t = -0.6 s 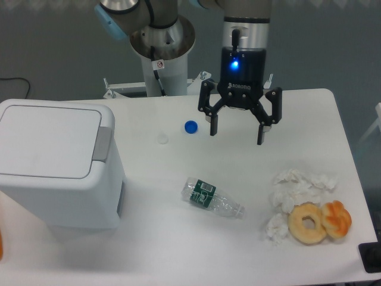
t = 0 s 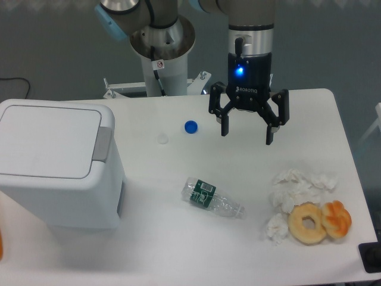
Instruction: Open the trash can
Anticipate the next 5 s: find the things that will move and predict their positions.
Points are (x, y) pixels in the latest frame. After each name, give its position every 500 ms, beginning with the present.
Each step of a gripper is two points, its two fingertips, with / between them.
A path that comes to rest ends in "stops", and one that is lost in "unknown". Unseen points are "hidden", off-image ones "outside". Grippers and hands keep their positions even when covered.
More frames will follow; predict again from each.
gripper: (267, 143)/(226, 135) (263, 147)/(224, 139) (251, 154)/(215, 145) (230, 162)/(190, 158) (204, 159)/(162, 152) (171, 153)/(128, 145) (157, 153)/(113, 145) (154, 156)/(110, 147) stops

